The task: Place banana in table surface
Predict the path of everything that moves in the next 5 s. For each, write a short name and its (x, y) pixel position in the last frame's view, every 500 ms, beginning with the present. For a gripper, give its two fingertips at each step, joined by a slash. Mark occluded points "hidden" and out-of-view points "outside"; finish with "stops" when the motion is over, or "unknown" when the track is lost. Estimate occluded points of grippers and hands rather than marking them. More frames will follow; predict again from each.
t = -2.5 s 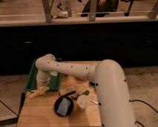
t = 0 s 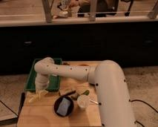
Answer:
yellow banana: (38, 96) (38, 97) (38, 97) (38, 98) (36, 101) (34, 104) (34, 107) (35, 108) (38, 109) stops
robot's right gripper: (39, 98)/(38, 97) (39, 98)/(38, 97) (39, 98)/(38, 98) (39, 99)/(39, 98) (37, 102)/(36, 101) (36, 106)/(34, 104) (39, 111)/(29, 105) (41, 113)/(27, 105) (41, 112)/(27, 105) (42, 112)/(27, 104) (42, 111)/(28, 103)

